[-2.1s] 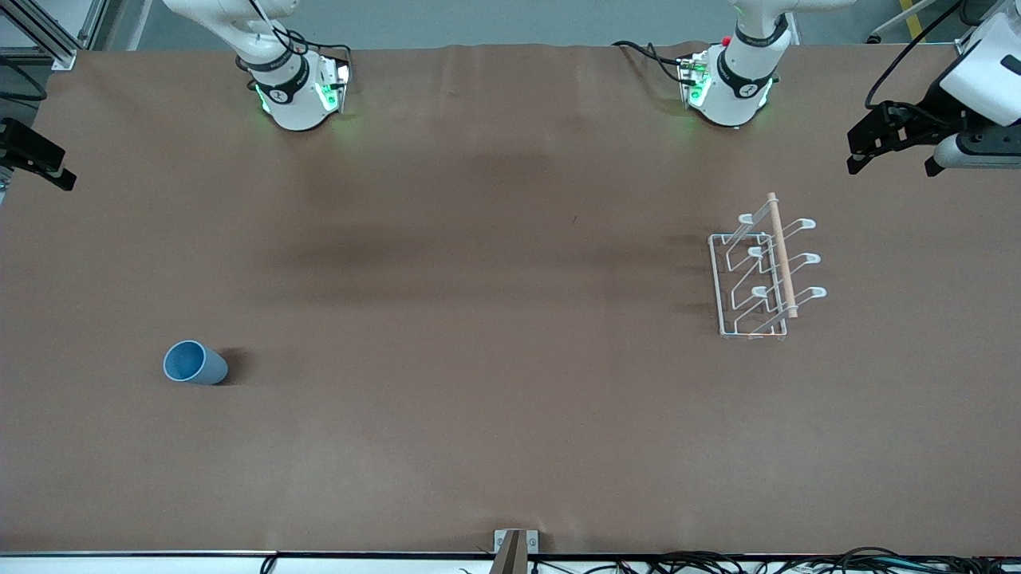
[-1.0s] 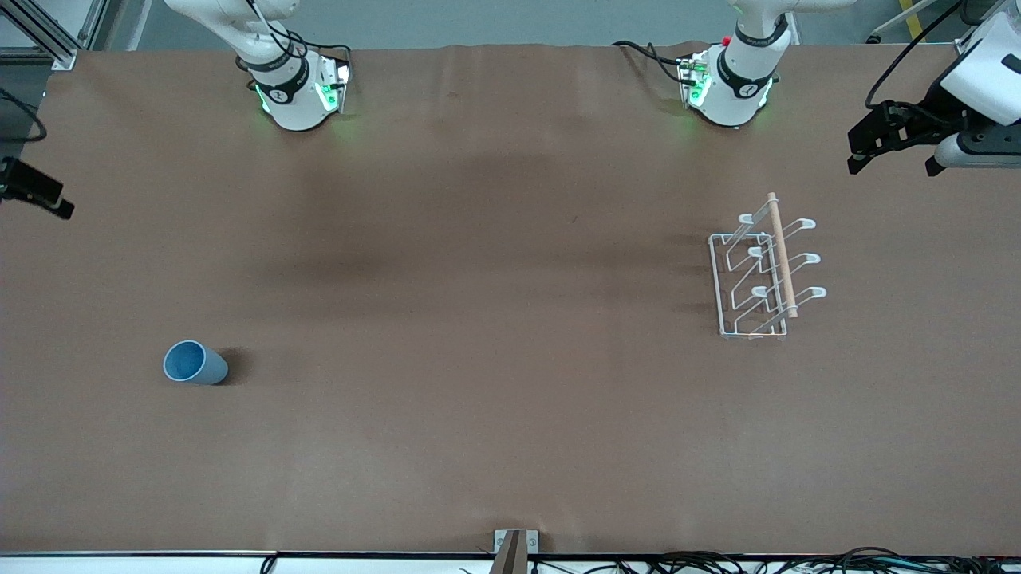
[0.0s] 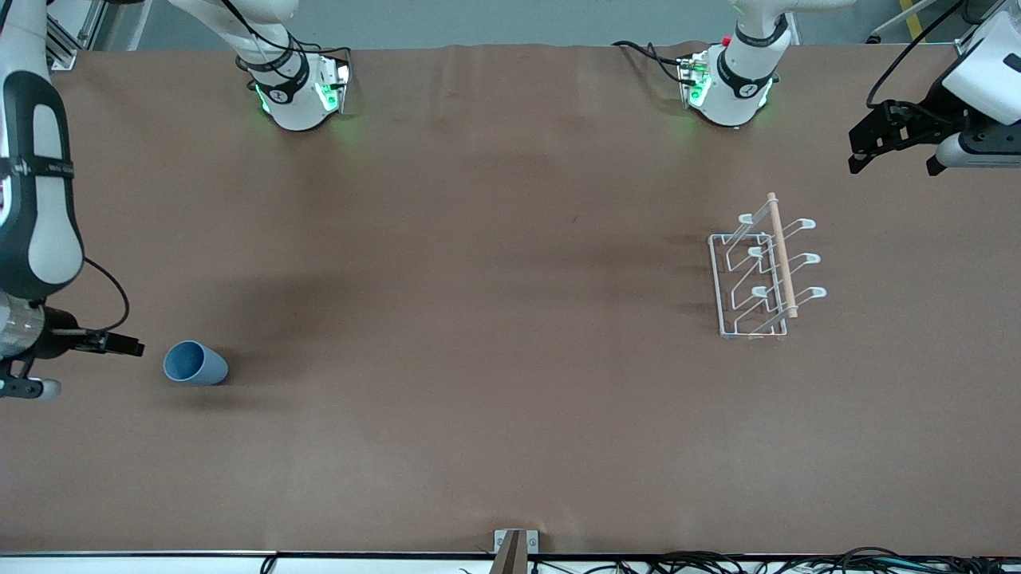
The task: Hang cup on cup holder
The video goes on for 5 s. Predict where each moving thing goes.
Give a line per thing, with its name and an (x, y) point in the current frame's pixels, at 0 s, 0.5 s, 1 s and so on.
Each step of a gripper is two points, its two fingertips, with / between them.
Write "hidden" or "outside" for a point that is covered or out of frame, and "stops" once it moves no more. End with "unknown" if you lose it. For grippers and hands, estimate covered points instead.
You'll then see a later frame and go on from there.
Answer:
blue cup: (195, 364) (195, 364) (195, 364) (194, 364) (197, 356) (258, 310) (356, 258) (415, 226) (450, 208) (480, 202) (485, 198)
robot's left gripper: (855, 168)/(927, 170) (855, 168)/(927, 170) (855, 168)/(927, 170) (855, 168)/(927, 170) (855, 168)/(927, 170) (855, 169)/(927, 170) (853, 168)/(925, 171) (726, 144)/(795, 167) (591, 105)/(649, 149) (488, 112)/(535, 160) (475, 150)/(513, 200)
robot's right gripper: (90, 344)/(137, 349) (121, 356)/(162, 361) (139, 361)/(176, 365) (167, 365)/(172, 366) (159, 357)/(161, 357) (233, 311)/(235, 311) (342, 261)/(343, 260) (394, 235)/(395, 234) (435, 215)/(435, 214) (463, 210)/(463, 209) (464, 210)/(465, 210)

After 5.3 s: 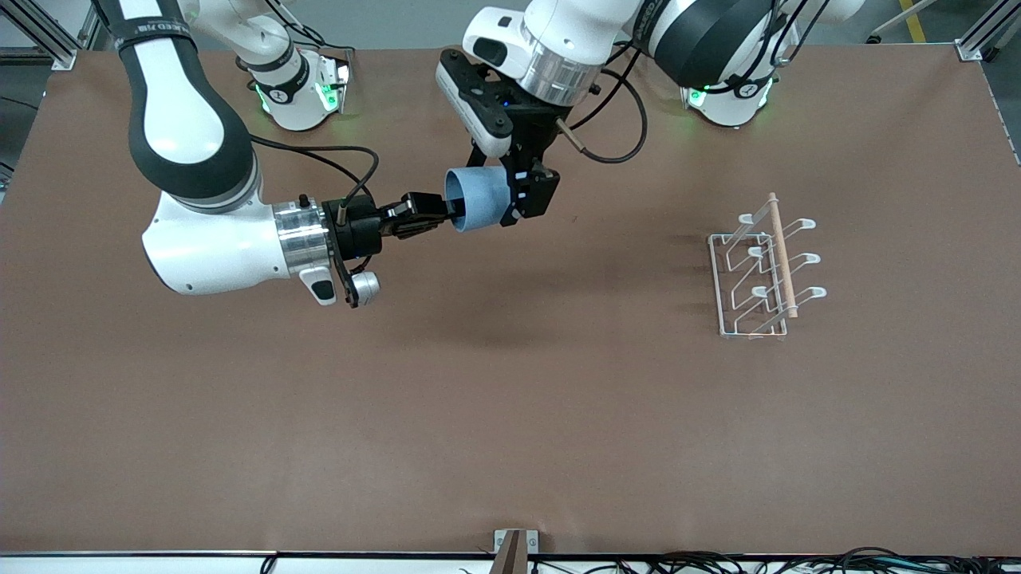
blue cup: (488, 196) (495, 196) (499, 198) (538, 207) (584, 217) (661, 227) (743, 240) (800, 255) (799, 276) (793, 284) (785, 289)
robot's left gripper: (473, 172)/(505, 222) (469, 186)/(498, 235) (476, 191)/(497, 231) (514, 199)/(536, 239) (561, 212)/(585, 249) (635, 223)/(663, 258) (746, 228)/(770, 266) (790, 249)/(802, 289) (801, 261)/(805, 302) (807, 268)/(808, 308) (794, 270)/(794, 310)
robot's right gripper: (472, 205)/(472, 204) (476, 202)/(477, 201) (478, 203)/(480, 202) (464, 207)/(475, 199) (373, 253)/(400, 245) (248, 274)/(291, 269) (102, 289)/(161, 291) outside/(62, 260) outside/(46, 186) outside/(60, 166) outside/(68, 165)

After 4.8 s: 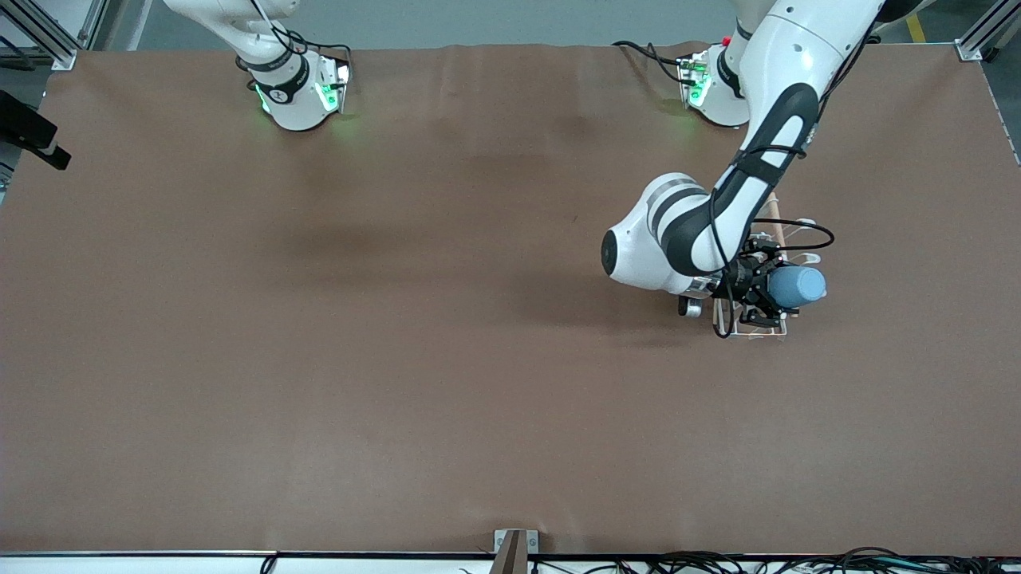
blue cup: (790, 289) (778, 290) (757, 296) (740, 301) stops
robot's left gripper: (799, 270)/(799, 310) (790, 271)/(790, 310) (776, 273)/(777, 310) (768, 269)/(771, 314) (811, 255)/(839, 301) (781, 254)/(846, 274) (785, 240)/(862, 245) (807, 212)/(883, 218) (837, 174)/(909, 176) (838, 158)/(910, 157) (849, 159)/(920, 157)

